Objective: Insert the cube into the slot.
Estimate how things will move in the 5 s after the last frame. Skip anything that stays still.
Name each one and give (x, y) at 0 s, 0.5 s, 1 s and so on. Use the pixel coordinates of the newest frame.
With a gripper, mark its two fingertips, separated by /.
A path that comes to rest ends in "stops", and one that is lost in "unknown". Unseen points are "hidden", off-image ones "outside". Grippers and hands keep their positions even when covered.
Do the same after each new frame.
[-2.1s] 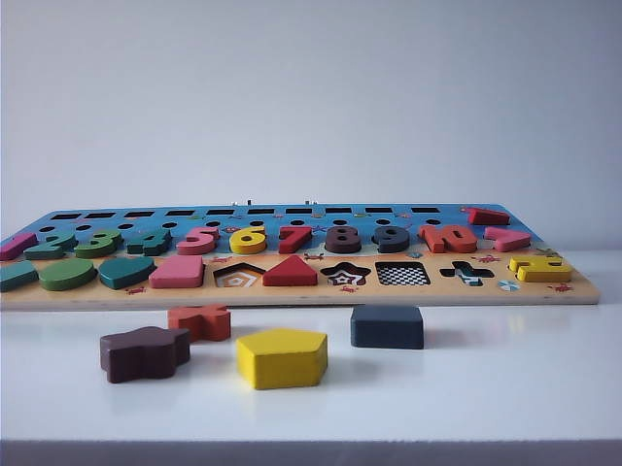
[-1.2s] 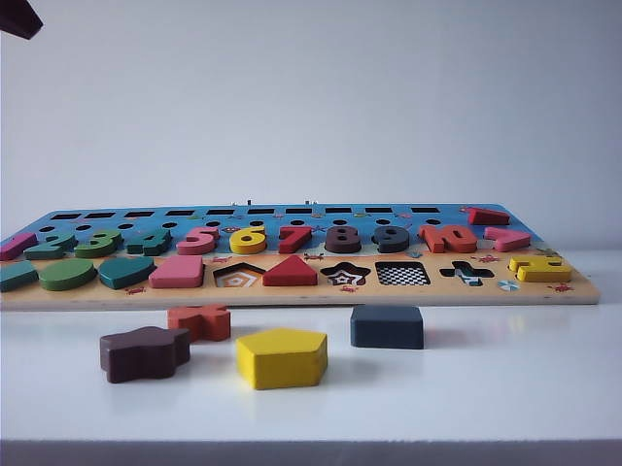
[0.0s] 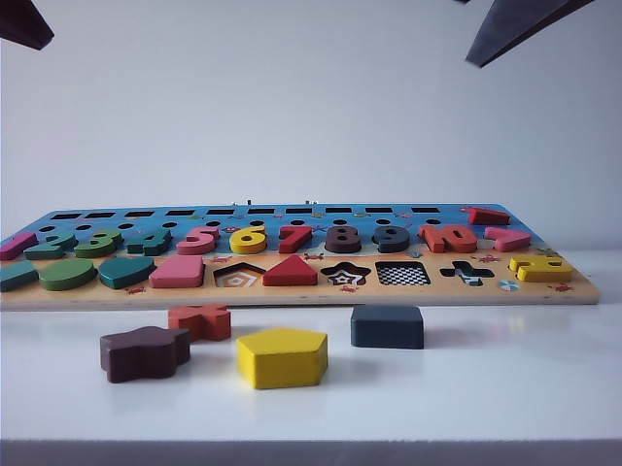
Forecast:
dark blue square block: (387, 326) (387, 326) (387, 326) (387, 326) (387, 325) (366, 226) (333, 48) (390, 62) (391, 161) (396, 216) (403, 238)
robot's left gripper: (51, 46)/(51, 46) (53, 44)/(53, 44) (53, 44)/(53, 44) (54, 42)/(54, 42) (55, 41)/(55, 41) (55, 41)/(55, 41) (55, 41)/(55, 41) (55, 41)/(55, 41) (55, 42)/(55, 42) (55, 41)/(55, 41) (60, 36)/(60, 36)
robot's right gripper: (447, 8)/(468, 71) (407, 192)/(415, 207) (372, 318)/(386, 292) (374, 355)/(386, 322) (373, 347)/(382, 324) (373, 342)/(382, 325) (305, 15)/(348, 39) (383, 31)/(430, 44) (361, 162)/(406, 164) (363, 225)/(410, 227) (380, 248)/(425, 250)

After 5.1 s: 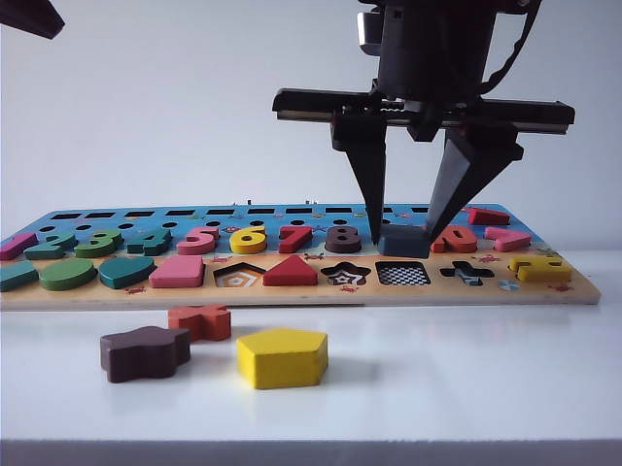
dark blue square block: (403, 241) (405, 254) (405, 266) stops
robot's left gripper: (62, 35)/(62, 35) (62, 35)/(62, 35) (62, 35)/(62, 35) (62, 35)/(62, 35) (62, 35)/(62, 35) (62, 35)/(62, 35) (62, 35)/(62, 35) (62, 35)/(62, 35) (62, 35)/(62, 35) (62, 35)/(62, 35) (55, 21)/(55, 21)
robot's right gripper: (377, 246)/(421, 248) (379, 259)/(423, 261) (377, 274)/(420, 275) (378, 273)/(421, 275) (375, 274)/(426, 275) (369, 262)/(432, 265) (383, 107)/(432, 120) (426, 3)/(426, 3) outside (507, 7)/(508, 8) outside

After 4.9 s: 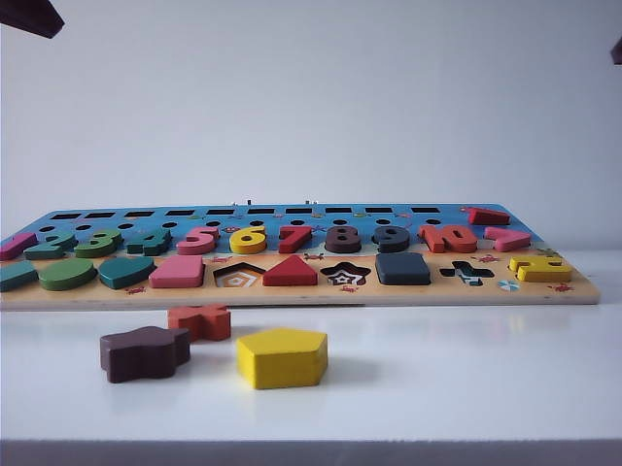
robot's left gripper: (60, 33)/(60, 33) outside outside outside outside outside outside stops
robot's right gripper: (620, 53)/(620, 53) outside outside outside outside stops

